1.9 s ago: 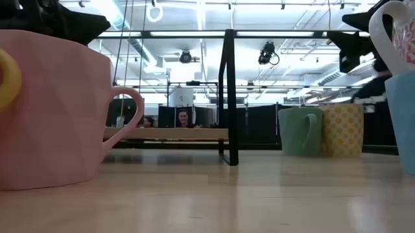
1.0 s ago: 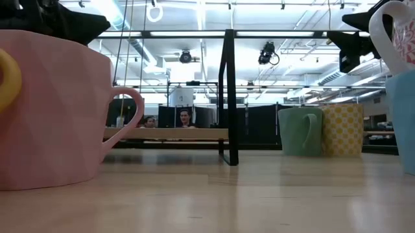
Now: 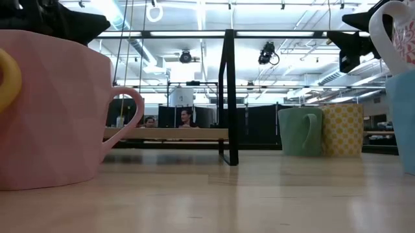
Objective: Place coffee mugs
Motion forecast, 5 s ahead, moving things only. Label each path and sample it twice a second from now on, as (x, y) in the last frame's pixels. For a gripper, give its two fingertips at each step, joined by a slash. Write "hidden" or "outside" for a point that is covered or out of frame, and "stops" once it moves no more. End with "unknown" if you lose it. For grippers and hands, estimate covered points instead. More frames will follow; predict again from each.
mug with yellow handle: (6, 80) (6, 80) (6, 80) (6, 80) (6, 80) (6, 80) (7, 80) (12, 82) (17, 83) stops
robot's left gripper: (110, 23)/(106, 18) (103, 1)/outside outside outside outside outside outside outside outside outside (69, 17)/(66, 15)

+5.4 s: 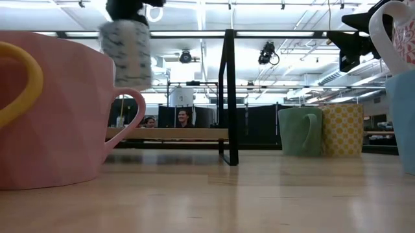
blue and white floral mug: (127, 56) (168, 83) (187, 97) (194, 102) (196, 102) (198, 102) (203, 103) stops
robot's left gripper: (133, 47)/(132, 46) (168, 71)/(168, 70) (191, 82)/(191, 82) (190, 89)/(190, 89) (190, 90)/(191, 89) (190, 90)/(191, 89) (190, 90)/(192, 88) (189, 90)/(191, 88) (186, 67)/(188, 64) (183, 33)/(183, 27) (171, 13)/(170, 6)
robot's right gripper: (340, 22)/(326, 36) (340, 22)/(326, 36) (340, 22)/(326, 36) (340, 22)/(326, 36) (340, 22)/(326, 36) (340, 22)/(326, 36) (340, 22)/(326, 36) (340, 22)/(326, 36) (337, 21)/(324, 37) outside/(316, 11) (290, 33)/(288, 45)

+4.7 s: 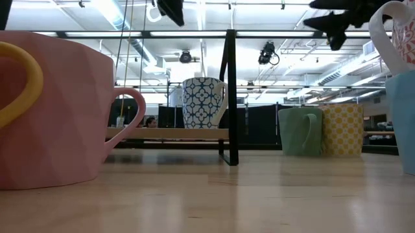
green faceted mug: (301, 131) (301, 131) (301, 131) (301, 131) (300, 131) (298, 129) (295, 92) (292, 54) (278, 23) (220, 23) (161, 23)
robot's left gripper: (181, 26)/(180, 19) (158, 28)/(158, 22) (146, 61)/(146, 55) (149, 60)/(150, 54) (150, 59)/(151, 53) (150, 59)/(151, 53) (161, 50)/(161, 43) (184, 21)/(186, 11) (186, 18)/(187, 9) (158, 16)/(157, 7) (122, 18)/(118, 10)
robot's right gripper: (307, 9)/(301, 25) (284, 46)/(283, 57) (282, 88)/(283, 94) (284, 115)/(287, 117) (291, 126)/(292, 126) (291, 124)/(291, 124) (297, 102)/(297, 102) (298, 60)/(297, 61) outside outside (167, 1)/(165, 3)

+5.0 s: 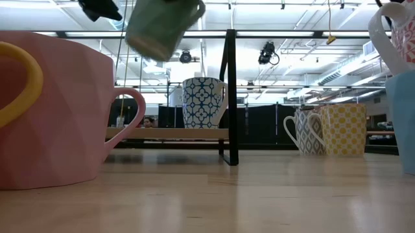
green faceted mug: (161, 23) (172, 49) (185, 74) (187, 76) (176, 77) (168, 77) (162, 79) (168, 89) (171, 93) (176, 95) (174, 96)
robot's left gripper: (122, 18)/(118, 10) (117, 25)/(113, 17) stops
robot's right gripper: (167, 1)/(165, 3) (178, 42)/(176, 43) (191, 64)/(189, 66) (193, 73)/(191, 74) (182, 65)/(180, 66) (161, 50)/(160, 51) (166, 68)/(164, 68) (174, 86)/(172, 87) (176, 89)/(174, 90) (179, 92)/(173, 94) (172, 63)/(166, 66)

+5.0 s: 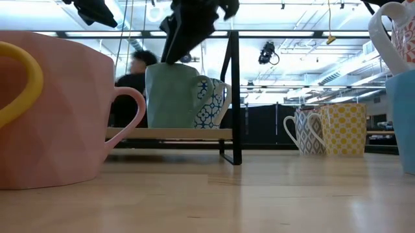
blue and white floral mug: (207, 103) (207, 103) (207, 103) (207, 103) (210, 103) (214, 103) stops
green faceted mug: (174, 96) (174, 96) (174, 96) (193, 96) (200, 96) (204, 96) stops
robot's left gripper: (117, 25)/(113, 17) (120, 36)/(118, 29) (135, 69)/(134, 65) (156, 93)/(155, 92) (162, 94)/(162, 92) (154, 75)/(154, 71) (155, 70)/(154, 66) stops
robot's right gripper: (172, 63)/(166, 66) (211, 0)/(204, 8) outside/(244, 3) outside/(263, 6) (269, 5)/(263, 12) (280, 37)/(281, 41) (299, 66)/(303, 67) (316, 102)/(321, 103) (316, 111)/(321, 111) (316, 115)/(322, 116) (307, 108)/(313, 110)

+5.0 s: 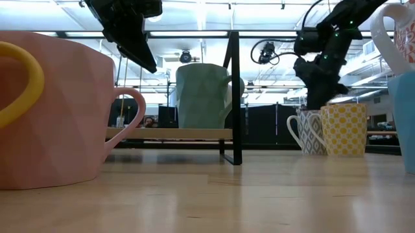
grey diamond-patterned mug: (313, 132) (313, 132) (313, 132) (305, 126) (268, 79) (230, 52) (199, 68) (179, 73) (162, 61) (154, 62) (153, 75)
robot's left gripper: (155, 70)/(154, 66) (155, 70)/(154, 66) (155, 70)/(154, 65) (155, 70)/(154, 65) (166, 46)/(166, 42) (191, 12)/(195, 9) (181, 27)/(186, 26) (158, 31)/(162, 31) (133, 31)/(136, 29) (119, 43)/(120, 38) (120, 61)/(121, 59)
robot's right gripper: (307, 108)/(313, 110) (314, 112)/(319, 114) (321, 120)/(325, 121) (310, 113)/(312, 113) (279, 66)/(280, 66) (239, 47)/(240, 48) (205, 62)/(205, 63) (187, 69)/(188, 70) (174, 59)/(175, 60) (165, 50)/(165, 51) (161, 67)/(161, 68)

